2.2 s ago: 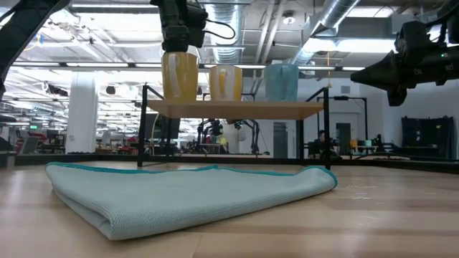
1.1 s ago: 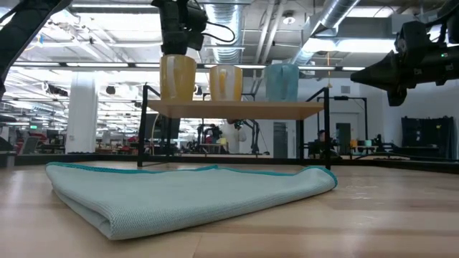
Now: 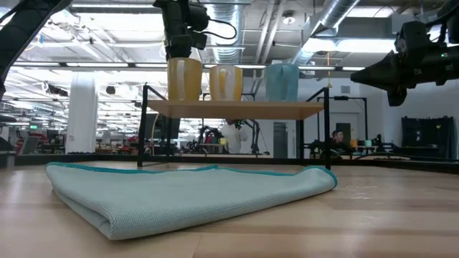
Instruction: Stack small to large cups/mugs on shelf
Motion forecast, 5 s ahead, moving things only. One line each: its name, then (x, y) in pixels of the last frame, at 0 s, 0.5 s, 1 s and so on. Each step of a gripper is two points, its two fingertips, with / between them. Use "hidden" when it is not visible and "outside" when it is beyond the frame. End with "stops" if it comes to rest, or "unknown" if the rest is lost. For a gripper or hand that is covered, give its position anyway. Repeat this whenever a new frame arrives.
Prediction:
robot's left gripper: (182, 79)/(183, 79) (183, 79)/(183, 79) (184, 79)/(184, 78) (184, 78)/(185, 78) (184, 78)/(185, 78) (185, 78)/(186, 77) (184, 79)/(186, 77) (184, 79)/(185, 77) (183, 79)/(185, 78) (189, 70)/(192, 68) (194, 31)/(199, 26)

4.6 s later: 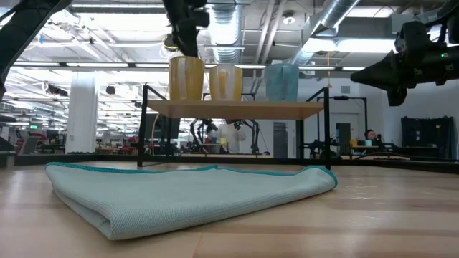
light blue mug: (281, 84) (281, 84) (281, 84) (281, 84) (281, 84) (281, 84) (275, 84) (275, 84) (275, 84) (270, 84) (266, 85)
robot's left gripper: (191, 65)/(195, 62) (194, 18)/(200, 11) outside outside outside (164, 2)/outside (162, 7)/outside (162, 10)/outside (161, 10)/outside (161, 11)/outside (161, 14)/(164, 0)
robot's right gripper: (351, 77)/(351, 78) (351, 74)/(351, 75) (351, 32)/(351, 34) (324, 26)/(324, 27) (308, 60)/(308, 61) (302, 78)/(302, 78) (293, 81)/(293, 82) (294, 80)/(295, 81) (292, 77)/(293, 78) (283, 88)/(283, 88) (279, 84)/(279, 85)

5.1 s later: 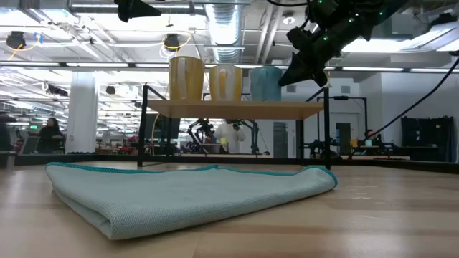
robot's left gripper: (161, 14)/(164, 0) (161, 14)/(164, 0) (161, 14)/(164, 0) (161, 14)/(164, 0) (161, 14)/(164, 0) (156, 25)/(160, 13) (155, 26)/(160, 16) (154, 27)/(160, 16) (129, 55)/(134, 49) (128, 74)/(133, 65) (123, 66)/(130, 54)
robot's right gripper: (279, 84)/(279, 84) (280, 85)/(280, 85) (279, 84)/(280, 84) (277, 81)/(278, 82) (280, 84)/(281, 85) (299, 61)/(300, 61) (330, 28)/(331, 29) (335, 21)/(335, 22) (353, 27)/(353, 28) (357, 44)/(357, 45) (363, 39)/(363, 41)

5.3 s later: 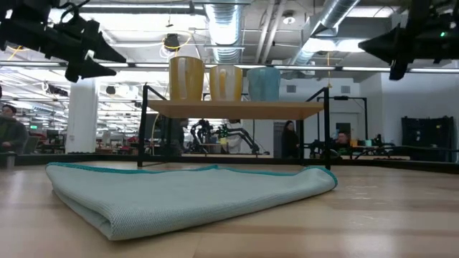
robot's left gripper: (117, 71)/(126, 59) (111, 80)/(122, 69) (105, 98)/(117, 89) (105, 101)/(117, 90) (109, 78)/(117, 65) (110, 89)/(118, 77) stops
robot's right gripper: (358, 43)/(358, 44) (353, 59)/(353, 60) (353, 62)/(353, 63) (352, 72)/(352, 73) (356, 53)/(356, 54) (353, 66)/(353, 68) (351, 77)/(351, 78) (352, 71)/(352, 72) (351, 78)/(351, 79) stops

